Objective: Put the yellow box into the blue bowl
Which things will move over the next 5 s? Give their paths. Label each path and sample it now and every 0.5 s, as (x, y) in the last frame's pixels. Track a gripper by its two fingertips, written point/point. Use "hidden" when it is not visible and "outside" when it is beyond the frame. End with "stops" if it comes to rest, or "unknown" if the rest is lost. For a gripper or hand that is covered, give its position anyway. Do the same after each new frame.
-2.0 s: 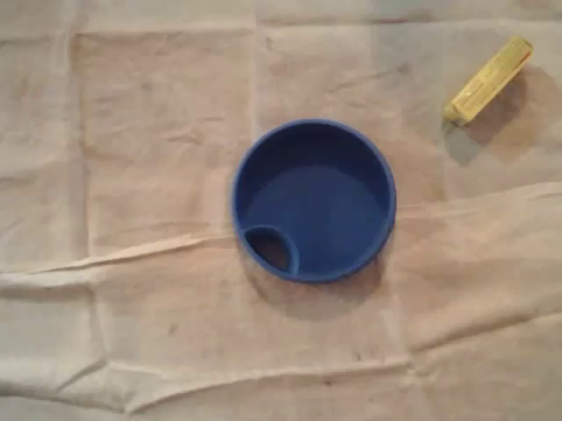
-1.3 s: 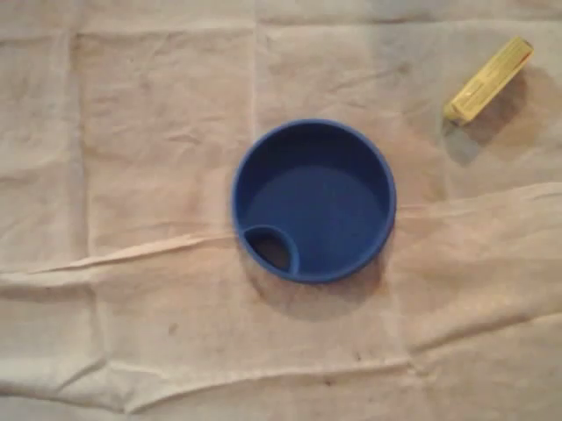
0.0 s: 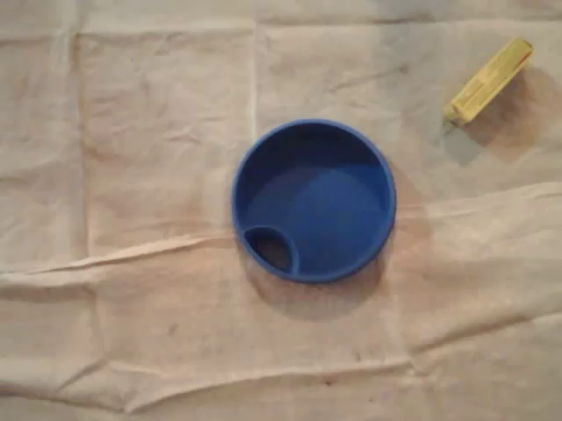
black robot gripper: outside outside outside outside outside outside (502, 19)/(559, 64) (500, 21)/(558, 67) (495, 25)/(556, 70) (494, 28)/(554, 72) (486, 29)/(546, 71)

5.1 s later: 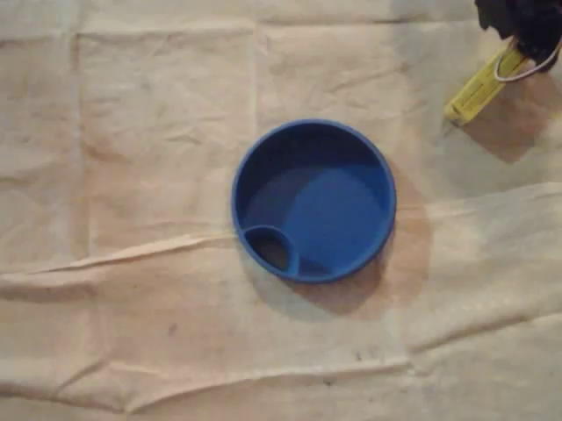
yellow box: (488, 81) (488, 81) (485, 79) (480, 76) (475, 73) (478, 61) (454, 76) (389, 125) (324, 152) (301, 167) (295, 182)
black robot gripper: (485, 29)/(544, 71) (488, 36)/(546, 77) (489, 38)/(532, 69) (489, 38)/(516, 59) (488, 38)/(511, 55) (491, 22)/(513, 40) (479, 36)/(497, 57) (430, 89)/(443, 115) (365, 124)/(375, 151) (337, 143)/(345, 170) (332, 160)/(339, 187)

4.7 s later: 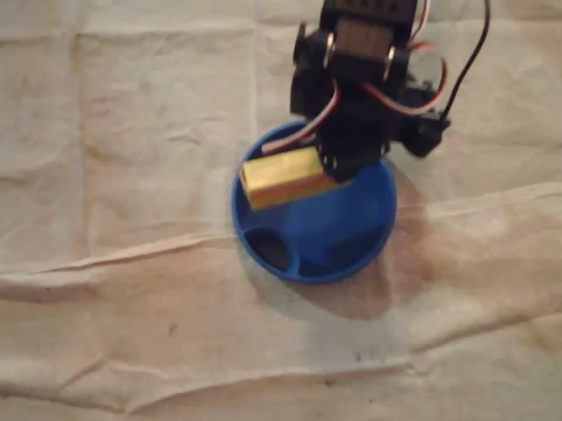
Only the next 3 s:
yellow box: (296, 175) (294, 187) (319, 188) stops
black robot gripper: (333, 153)/(340, 181) (332, 164)/(339, 191) (334, 167)/(349, 208) (345, 104)/(357, 141) (357, 42)/(366, 74) (364, 4)/(371, 34) outside

